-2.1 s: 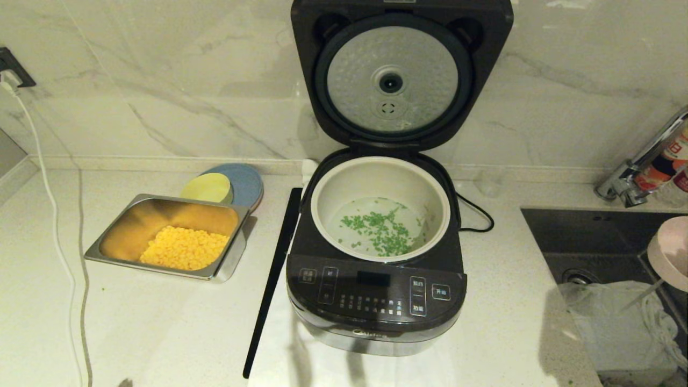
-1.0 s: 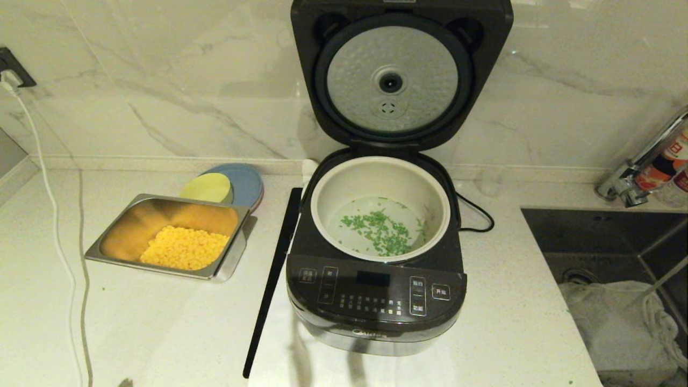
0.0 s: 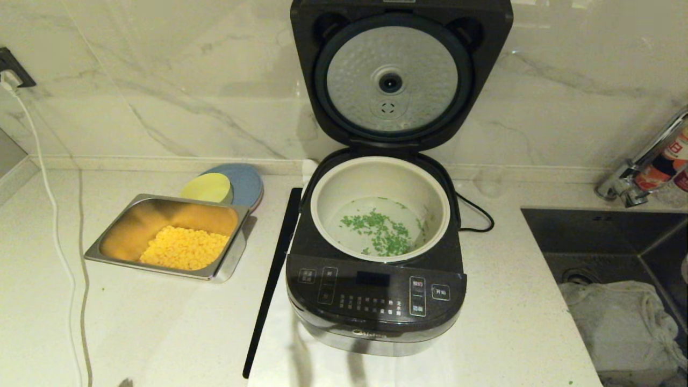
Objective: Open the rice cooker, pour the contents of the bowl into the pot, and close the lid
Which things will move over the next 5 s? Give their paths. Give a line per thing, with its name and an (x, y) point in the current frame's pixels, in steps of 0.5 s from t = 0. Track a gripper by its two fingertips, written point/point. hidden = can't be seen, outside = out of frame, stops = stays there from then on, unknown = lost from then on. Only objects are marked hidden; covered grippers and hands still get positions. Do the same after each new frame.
pink bowl: (687, 276) (687, 270) (680, 264) (639, 232) (589, 200) (508, 179) (432, 180) (403, 179) (398, 170) (392, 161) (387, 158)
robot's right gripper: outside outside outside (660, 240)/(662, 241) (612, 191)/(614, 192) (523, 164)/(524, 164) (443, 165)/(445, 166) (410, 168)/(412, 169) (409, 157)/(411, 157) (412, 146)/(413, 146) (406, 140)/(408, 140)

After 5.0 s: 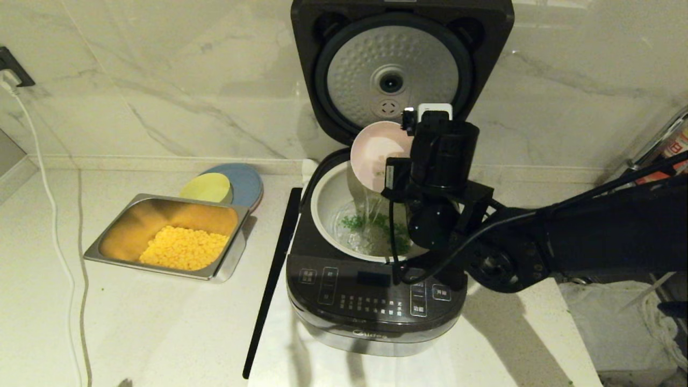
pink bowl: (387, 158) (384, 146) (377, 153) (376, 156) (376, 159) (373, 165) (376, 163) (379, 152) (375, 149) (372, 150) (370, 149)
robot's right gripper: (406, 140)/(408, 140) (411, 127)/(413, 128) (401, 138)/(403, 138) (404, 133)/(406, 133) (401, 142)/(403, 142) (397, 155)/(399, 155) (400, 153)/(402, 153) (406, 134)/(408, 134) (401, 129)/(403, 129) (401, 130)/(403, 130) (396, 126)/(398, 126)

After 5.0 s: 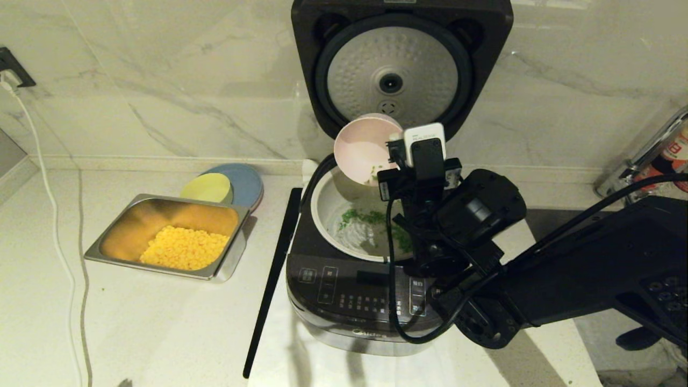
pink bowl: (370, 149) (367, 154) (367, 156) (367, 144) (373, 139) (368, 147) (366, 151) (367, 153) (372, 145) (385, 124) (406, 141)
robot's right gripper: (396, 126)/(398, 126) (392, 131)/(394, 131) (390, 132)/(392, 131) (394, 121)/(396, 121) (399, 113)/(402, 113) (394, 119)/(396, 118) (393, 122)/(395, 122) (397, 114)/(399, 114) (396, 123)/(398, 123) (418, 94)/(420, 94) (443, 99)/(445, 99)

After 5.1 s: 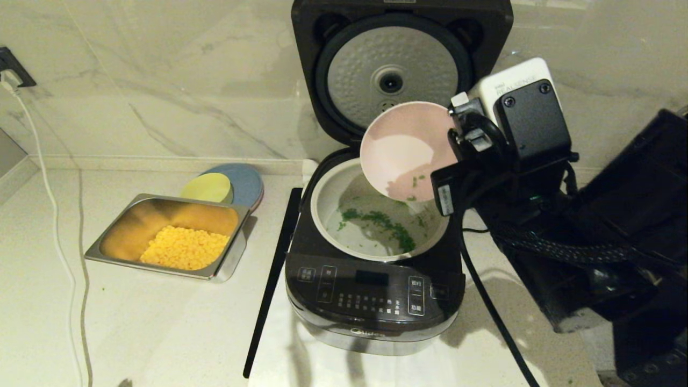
pink bowl: (411, 152) (496, 210) (573, 245) (643, 275) hidden hidden hidden hidden hidden hidden hidden
robot's right gripper: (449, 112)/(451, 111) (527, 162)/(529, 161) (607, 229)/(609, 228) (671, 267)/(673, 268) outside outside outside outside outside outside outside

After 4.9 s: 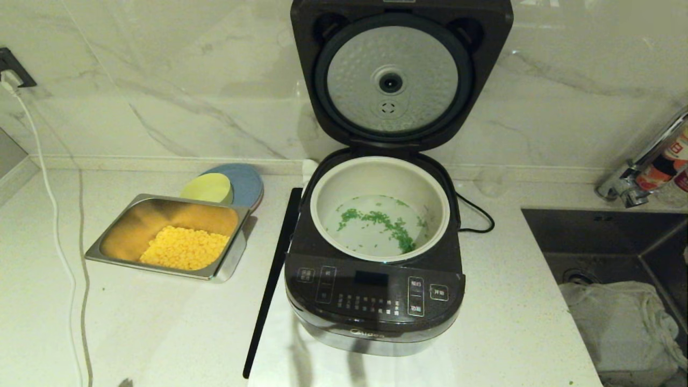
pink bowl: hidden (683, 270) (638, 241) (590, 211) (521, 204) (450, 199) (382, 202) (371, 193) (386, 175) (384, 152) (378, 139)
robot's right gripper: outside outside (647, 242)/(649, 243) (603, 202)/(605, 203) (549, 178)/(551, 179) (464, 180)/(465, 180) (393, 187)/(394, 187) (387, 175)/(388, 175) (411, 156)/(413, 156) (406, 135)/(408, 135) (409, 113)/(411, 113)

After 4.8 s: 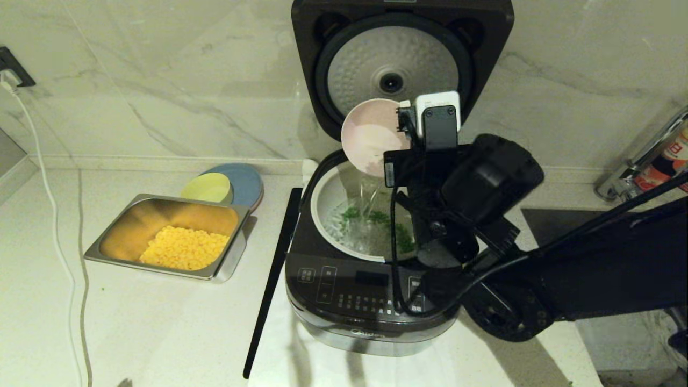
pink bowl: (380, 138) (375, 141) (377, 136) (386, 128) (416, 154) (509, 206) (577, 254) (558, 293) (532, 291) (518, 292) (515, 290)
robot's right gripper: (407, 115)/(409, 114) (405, 120)/(407, 120) (408, 110)/(411, 110) (411, 103)/(413, 103) (428, 131)/(429, 131) (529, 182)/(531, 183) (609, 249)/(611, 249) (565, 279)/(566, 279) (544, 284)/(545, 284) (528, 283)/(529, 283) (519, 276)/(536, 283)

